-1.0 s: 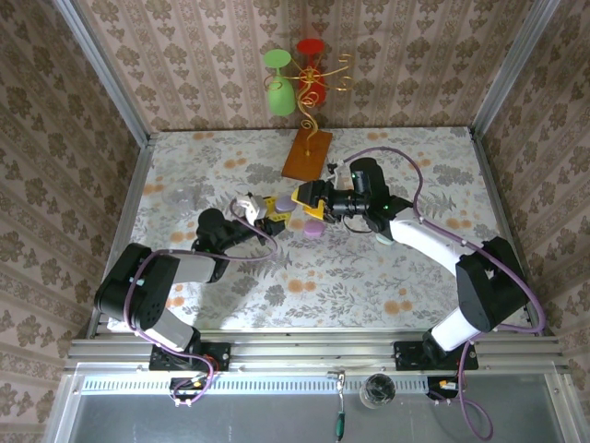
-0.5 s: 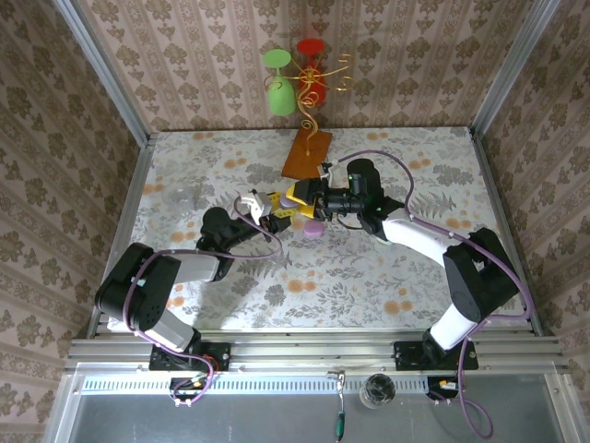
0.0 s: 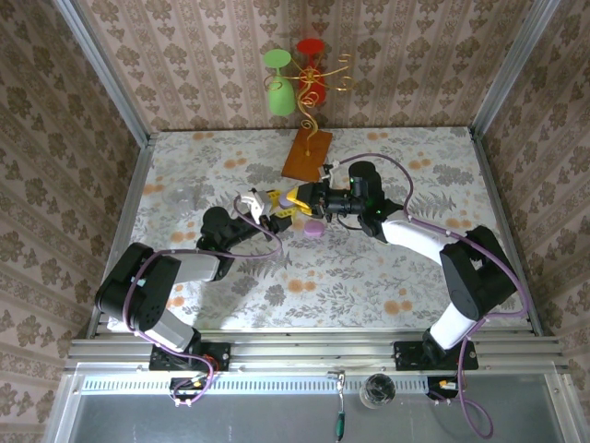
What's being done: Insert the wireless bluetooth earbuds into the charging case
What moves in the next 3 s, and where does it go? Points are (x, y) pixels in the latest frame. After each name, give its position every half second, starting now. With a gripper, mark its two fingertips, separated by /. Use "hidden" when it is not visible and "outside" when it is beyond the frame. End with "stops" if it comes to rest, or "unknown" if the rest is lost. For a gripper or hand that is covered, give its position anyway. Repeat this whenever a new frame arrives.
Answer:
lavender earbud charging case: (289, 200) (322, 218) (335, 236) (342, 241) stops
robot's left gripper: (289, 196)/(296, 208) (283, 203)/(298, 233) (291, 222)/(298, 254) (292, 226)/(297, 258) (237, 196)/(262, 218) (191, 209)/(223, 217) (183, 212)/(215, 214)
robot's right gripper: (290, 197)/(292, 201) (321, 208)/(324, 212) (335, 239)/(339, 243) (338, 230)/(351, 242) (366, 200)/(395, 206) (387, 210)/(420, 209) (391, 206)/(423, 204)

